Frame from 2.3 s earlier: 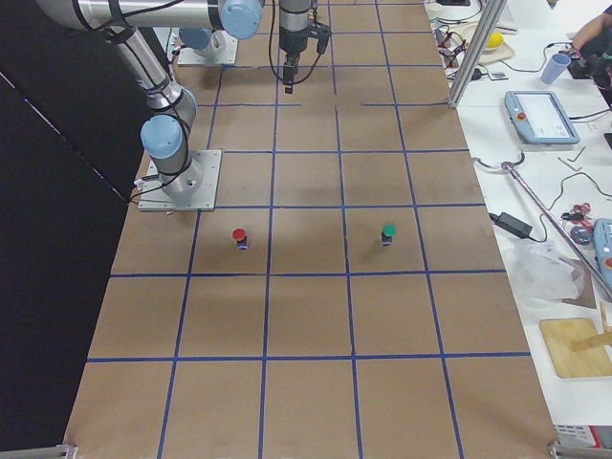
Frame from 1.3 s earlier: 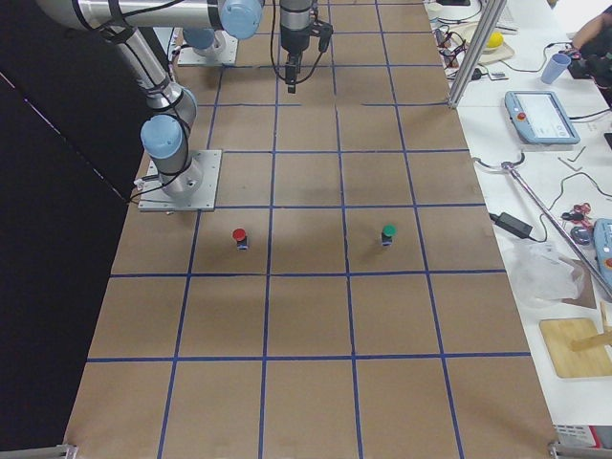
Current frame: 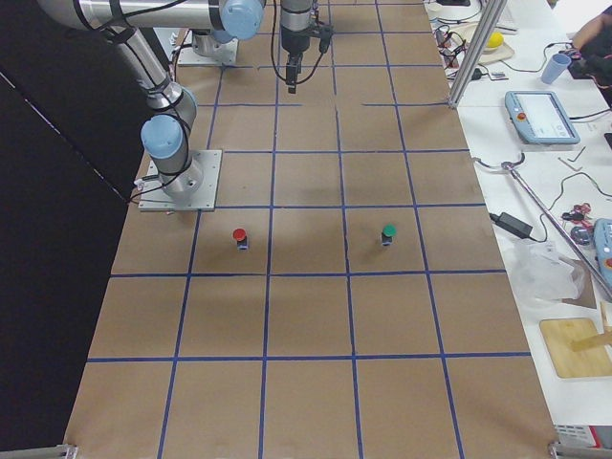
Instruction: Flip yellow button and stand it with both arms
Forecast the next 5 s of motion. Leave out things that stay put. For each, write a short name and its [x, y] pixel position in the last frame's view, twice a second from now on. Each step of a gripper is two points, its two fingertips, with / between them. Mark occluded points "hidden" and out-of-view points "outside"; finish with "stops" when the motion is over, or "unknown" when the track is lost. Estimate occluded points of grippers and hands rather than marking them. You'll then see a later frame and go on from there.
robot's left gripper: outside outside outside outside/[311, 5] [318, 3]/[308, 10] [320, 4]/[311, 11] [321, 4]/[312, 11] [319, 6]/[315, 9] [322, 4]/[317, 8] [327, 14]/[323, 15] [330, 19]/[327, 16]
robot's right gripper: [297, 74]/[292, 92] [298, 74]/[293, 92] [297, 74]/[292, 92] [297, 74]/[292, 93] [297, 74]/[292, 93] [297, 74]/[292, 93] [296, 76]/[291, 94] [299, 75]/[295, 93] [300, 74]/[294, 92] [304, 66]/[292, 85] [314, 50]/[295, 69]

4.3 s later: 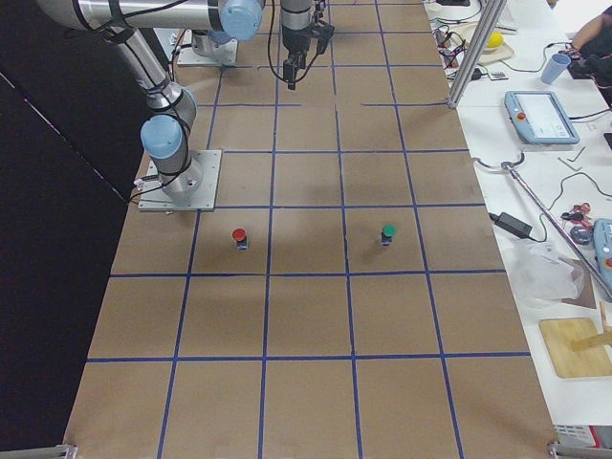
robot's left gripper: [325, 10]/[320, 12] [330, 19]/[326, 18] [329, 13]/[326, 7] [325, 4]/outside outside outside outside outside outside outside outside
robot's right gripper: [302, 70]/[292, 89] [309, 58]/[293, 77] [323, 37]/[300, 55] [330, 10]/[305, 28] outside/[310, 13] outside/[311, 11] outside/[313, 4] outside outside stops

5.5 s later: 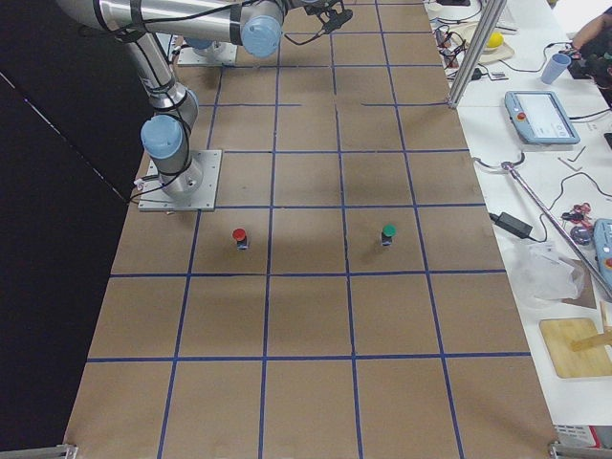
yellow push button: hidden hidden [329, 88] [318, 123] [308, 163] [306, 194] [309, 210] [313, 226] hidden hidden hidden
robot's left gripper: [324, 6]/outside [328, 10]/outside [325, 5]/[327, 5] outside outside stops
robot's right gripper: outside/[327, 6] [348, 32]/[338, 41] [340, 78]/[331, 88] [322, 113]/[319, 124] [312, 154]/[315, 165] [304, 189]/[312, 198] [307, 211]/[317, 218] [308, 220]/[319, 225] [311, 228]/[323, 233] stops

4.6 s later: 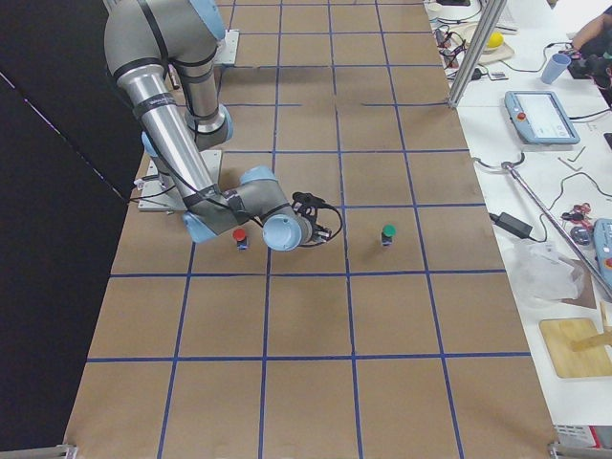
robot's right gripper: [309, 224]/[320, 228] [308, 227]/[320, 231] [306, 228]/[320, 232] [299, 224]/[324, 236] [302, 216]/[324, 236] [309, 179]/[317, 206] [312, 126]/[308, 151] [311, 90]/[300, 112] [306, 56]/[295, 76] [302, 61]/[293, 80] [301, 68]/[292, 85]

